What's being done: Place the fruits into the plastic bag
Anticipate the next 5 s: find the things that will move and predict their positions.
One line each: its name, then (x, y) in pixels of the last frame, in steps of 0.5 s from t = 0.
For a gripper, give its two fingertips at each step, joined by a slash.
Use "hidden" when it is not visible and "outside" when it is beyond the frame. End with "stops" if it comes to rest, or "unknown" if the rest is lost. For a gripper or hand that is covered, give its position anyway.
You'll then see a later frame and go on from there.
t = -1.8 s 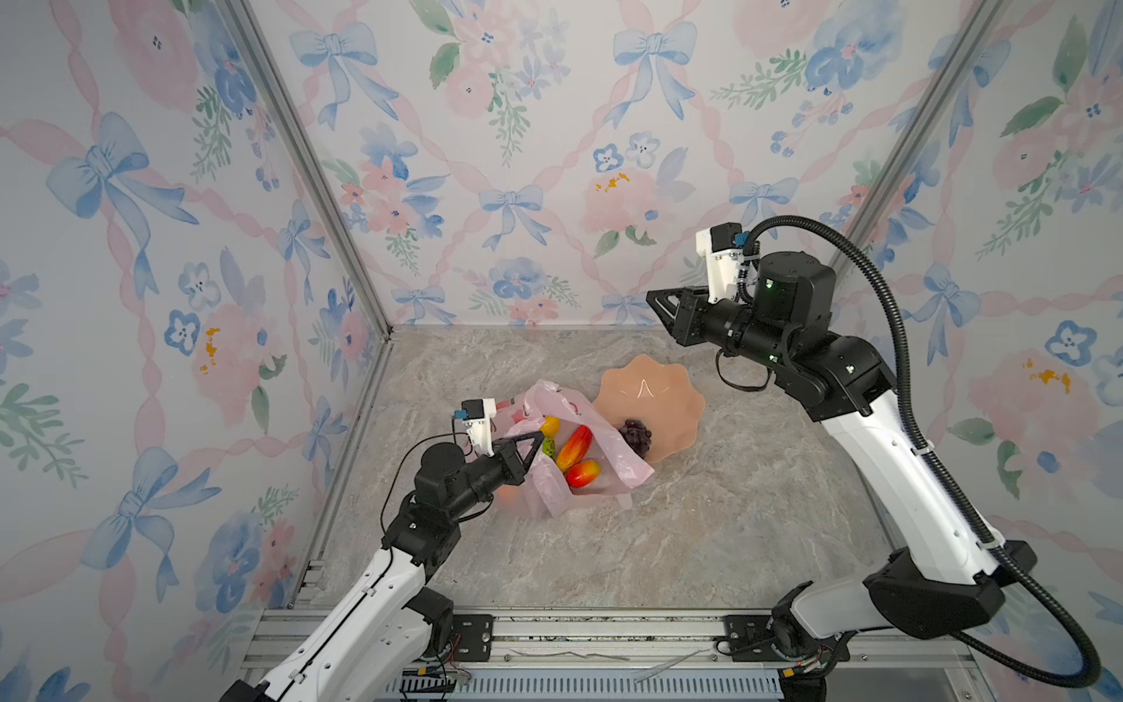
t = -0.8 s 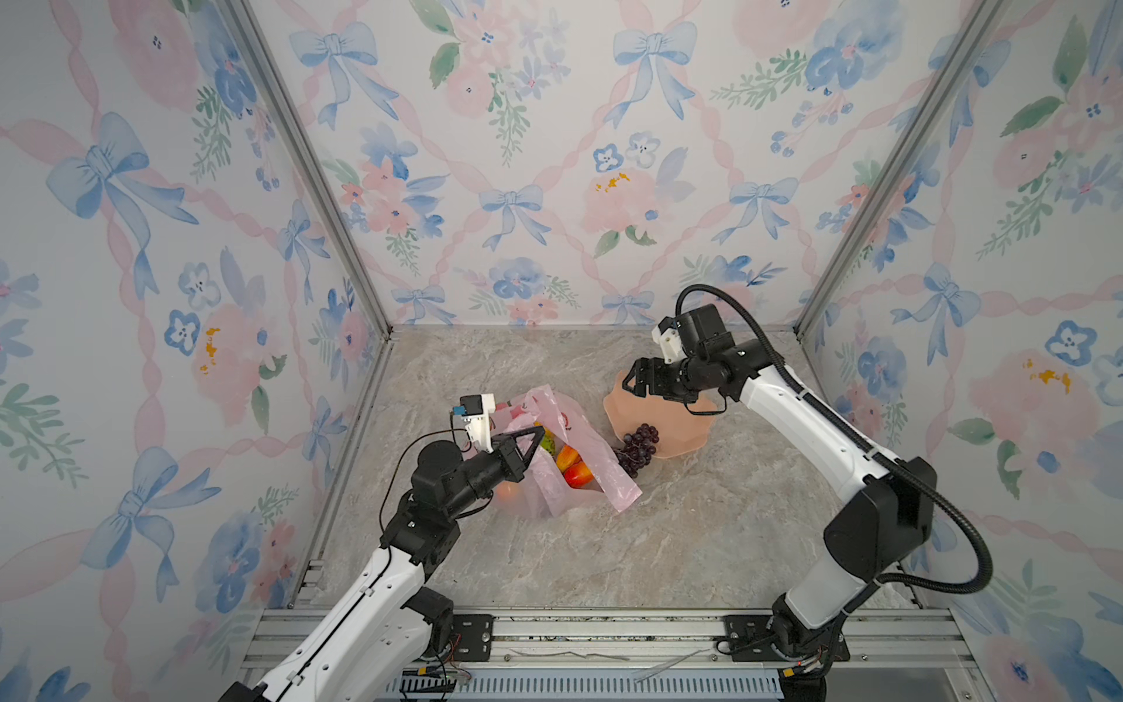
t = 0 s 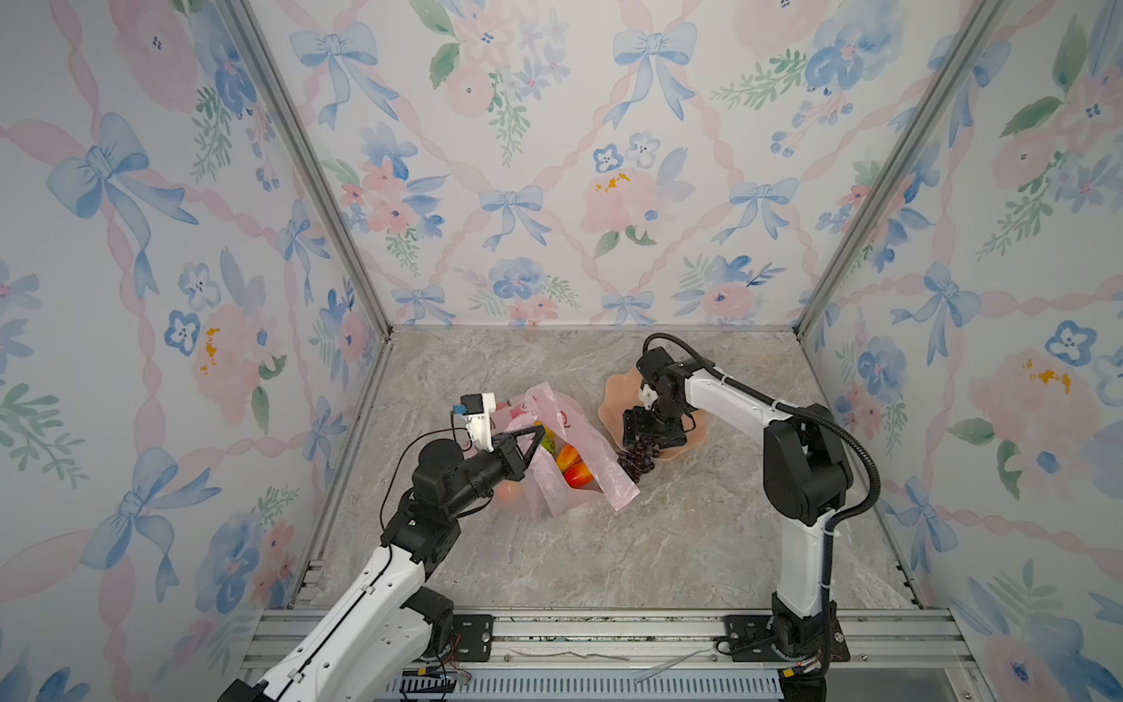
purple grape bunch: (639, 455) (642, 455) (649, 425) (653, 379) (605, 374) (571, 420) (565, 438) (567, 446) (568, 454) (567, 464) (566, 467)
robot's right gripper: (624, 444)/(659, 447) (638, 441)/(644, 442) (643, 400)/(645, 400) (646, 351)/(649, 353) (593, 343)/(596, 343) (553, 401)/(556, 402) (533, 437)/(537, 437) (507, 452)/(538, 444) (529, 438)/(565, 425) (568, 424)/(606, 402) (603, 496)/(633, 455)

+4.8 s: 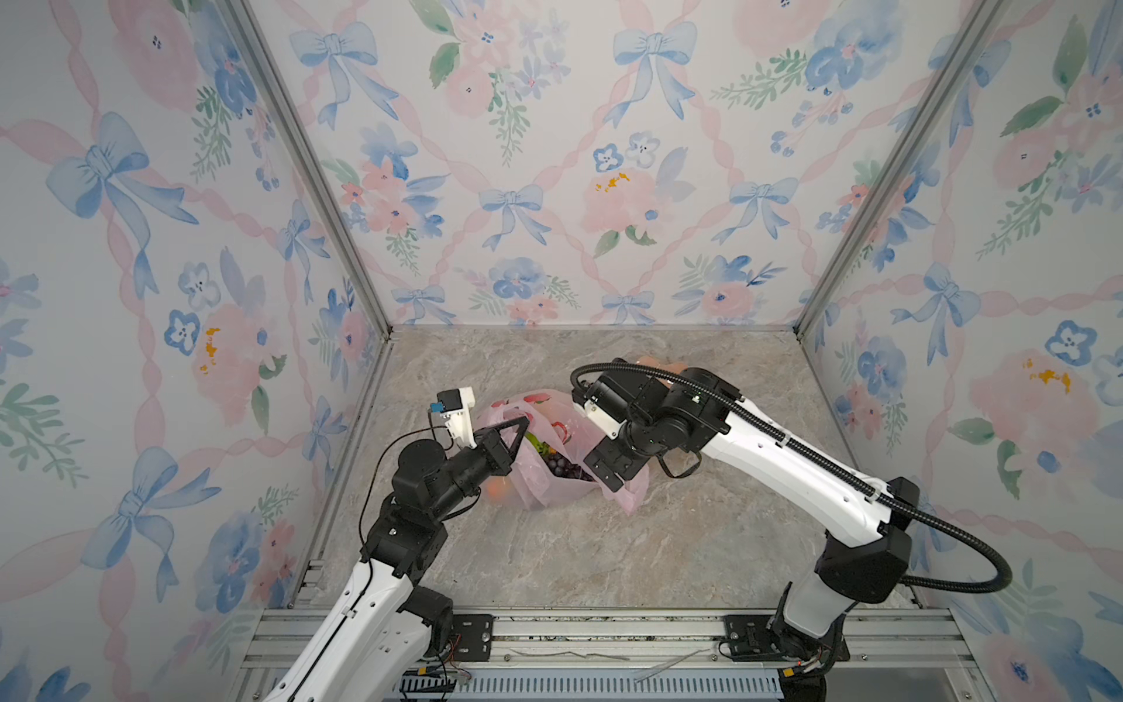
pink plastic bag: (560, 451) (555, 451) (550, 451) (549, 439) (549, 423) (547, 406) (539, 388) (547, 390) (551, 394) (554, 399) (561, 418)
yellow fruit: (535, 441) (534, 441) (534, 441) (543, 434) (556, 425) hidden (533, 390) (570, 391) (571, 398) (572, 404) (579, 408)
red-yellow mango: hidden hidden hidden hidden (581, 430) hidden (549, 391) (579, 397) (581, 402) (582, 407) (583, 420)
pale orange fruit: (495, 488) (495, 488) (495, 488) hidden hidden (495, 463) (481, 446) (502, 444) (504, 446) (507, 447) (506, 455)
robot's left gripper: (526, 421)/(526, 420) (526, 423)/(526, 423) (525, 422)/(526, 422) (524, 422)/(525, 422) (523, 418)/(523, 418) (523, 331)/(524, 331) (520, 322)/(521, 322) (522, 334)/(523, 334) (537, 339)/(538, 339) (542, 343)/(543, 343) (579, 364)/(580, 364)
robot's right gripper: (597, 471)/(631, 434) (605, 511)/(633, 469) (601, 519)/(624, 484) (613, 501)/(614, 499) (609, 438)/(610, 437) (569, 295)/(570, 295) (561, 307)/(562, 307) (565, 320)/(566, 320) (567, 330)/(568, 329) (580, 333)/(581, 333) (585, 348)/(586, 348)

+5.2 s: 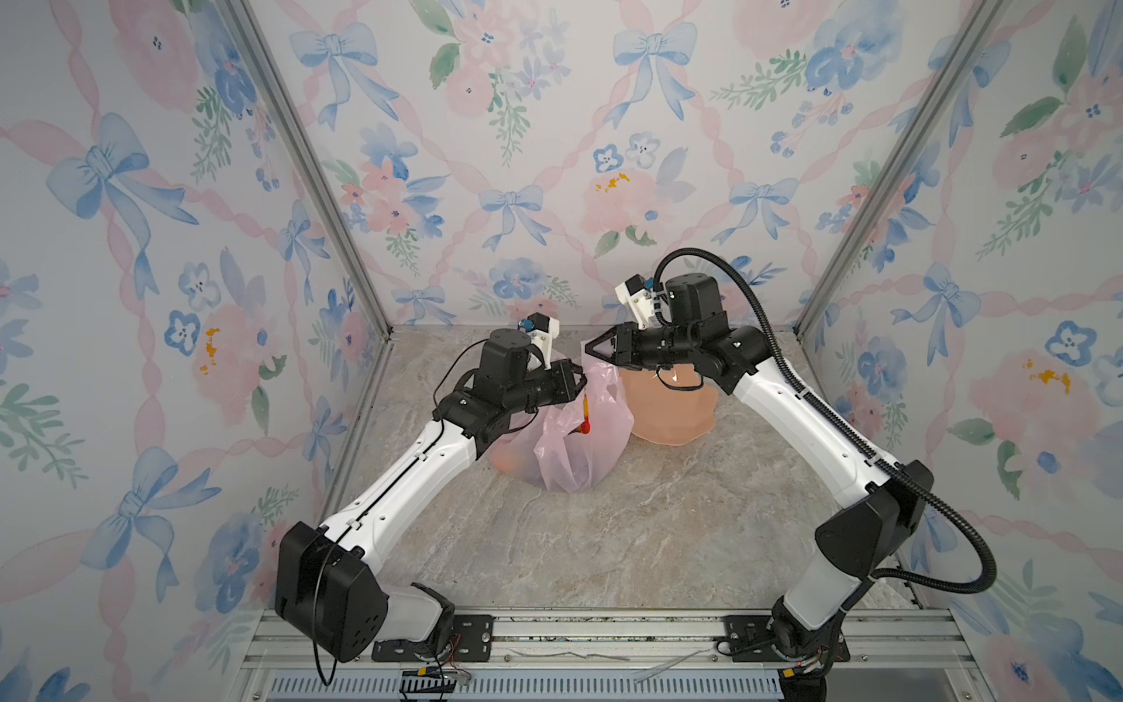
red-yellow mango: (583, 425) (606, 420) (611, 421) (613, 424) stops
robot's left gripper: (588, 374)/(591, 373) (541, 369)/(580, 365) (498, 394)/(546, 395) (462, 404)/(512, 401) (404, 396)/(452, 378) (402, 437)/(446, 420) (401, 432)/(444, 416) (407, 436)/(449, 422) (420, 437)/(463, 429) (425, 428)/(469, 423) (425, 428)/(469, 422)
robot's right gripper: (587, 348)/(594, 350) (621, 341)/(647, 344) (683, 343)/(719, 349) (714, 360)/(756, 373) (741, 381)/(781, 394) (717, 417)/(757, 420) (715, 426)/(756, 425) (717, 424)/(758, 423) (716, 423)/(759, 422) (713, 432)/(755, 429) (727, 422)/(769, 424)

